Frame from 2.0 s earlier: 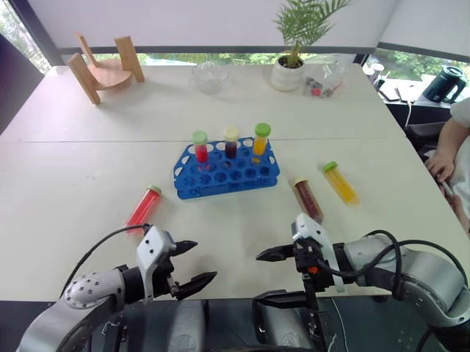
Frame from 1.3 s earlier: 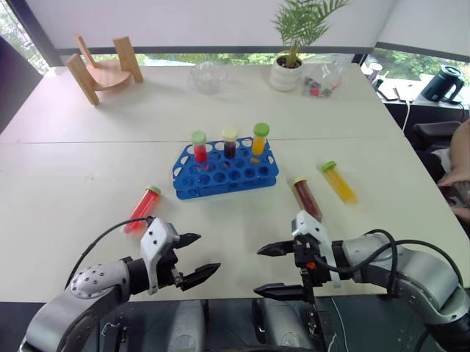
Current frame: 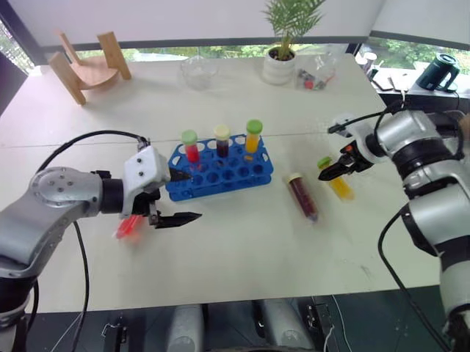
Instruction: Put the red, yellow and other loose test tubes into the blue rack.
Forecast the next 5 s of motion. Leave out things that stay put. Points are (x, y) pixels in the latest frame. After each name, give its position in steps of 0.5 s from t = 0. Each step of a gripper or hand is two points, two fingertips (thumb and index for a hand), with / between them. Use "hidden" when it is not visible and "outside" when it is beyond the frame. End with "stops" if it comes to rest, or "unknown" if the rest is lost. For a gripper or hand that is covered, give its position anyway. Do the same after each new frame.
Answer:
yellow test tube with green cap: (336, 178) (310, 160) (276, 138) (261, 147) (255, 154) (255, 161) (257, 162) (258, 162) hidden hidden hidden
dark brown test tube with cream cap: (303, 197) (301, 197) (300, 197) (300, 197) hidden hidden (300, 197) (300, 197) (274, 172) (216, 133) (218, 149)
left gripper: (192, 177)/(203, 215) (178, 173)/(189, 207) (160, 167)/(173, 198) (162, 168)/(173, 197) (163, 167)/(174, 195) (167, 169)/(179, 199) (184, 172)/(193, 209) (198, 186)/(210, 222) (185, 181)/(197, 214) (157, 167)/(170, 195) (159, 172)/(173, 199)
right gripper: (318, 178)/(330, 167) (297, 154)/(312, 146) (267, 125)/(286, 122) (251, 135)/(270, 133) (242, 145)/(263, 139) (239, 159)/(267, 142) (292, 173)/(310, 153) (290, 194)/(303, 180) (260, 170)/(274, 158) (201, 129)/(220, 118) (205, 143)/(222, 136)
human hand on the left: outside outside (467, 159)/(465, 171) (462, 140)/(454, 151) (458, 145)/(448, 155) (456, 144)/(446, 154) outside (462, 148)/(452, 158) stops

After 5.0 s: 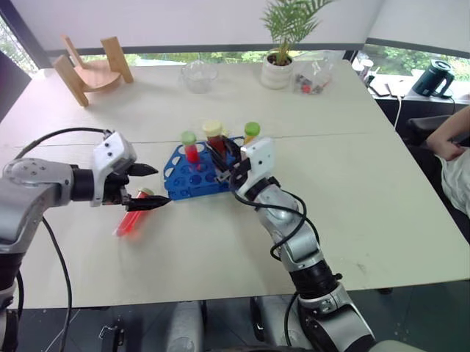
dark brown test tube with cream cap: (218, 149) (220, 153) (221, 155) (221, 159) (224, 162) (228, 166) (229, 166) stops
red test tube with green cap: (134, 212) (134, 212) (134, 212) (134, 212) (135, 212) (136, 211) (139, 205) (144, 194) (151, 153) (171, 156) (190, 160)
left gripper: (159, 172)/(173, 199) (157, 172)/(171, 199) (159, 169)/(172, 198) (159, 170)/(173, 198) (140, 169)/(157, 193) (116, 168)/(137, 187) (131, 179)/(147, 191) (147, 177)/(155, 184) (152, 139)/(159, 144) (167, 142)/(179, 148) (183, 146)/(199, 152)
right gripper: (205, 143)/(222, 136) (208, 147)/(224, 142) (209, 150)/(226, 144) (210, 156)/(228, 150) (212, 167)/(232, 152) (213, 180)/(237, 154) (227, 222)/(236, 187) (238, 245)/(241, 207) (252, 237)/(257, 205) (258, 227)/(263, 198) (264, 217)/(270, 191)
human hand on the left: (461, 150)/(451, 159) (463, 150)/(452, 160) (463, 150)/(452, 160) (463, 150)/(452, 160) (464, 151)/(453, 160) (465, 152)/(454, 161) (463, 151)/(454, 160) (461, 149)/(453, 159) (451, 151)/(441, 159) (451, 156)/(441, 163) (450, 161)/(441, 167)

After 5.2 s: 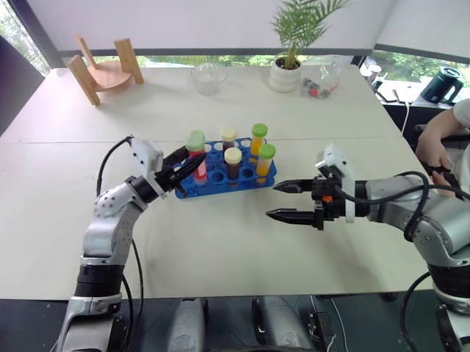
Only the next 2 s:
red test tube with green cap: (198, 161) (201, 163) (205, 167) stops
left gripper: (189, 147)/(206, 153) (192, 151)/(210, 158) (198, 159)/(214, 166) (185, 174)/(201, 186) (151, 214)/(166, 238)
right gripper: (266, 213)/(272, 188) (262, 212)/(269, 187) (259, 211)/(267, 186) (266, 213)/(273, 190) (286, 221)/(292, 202)

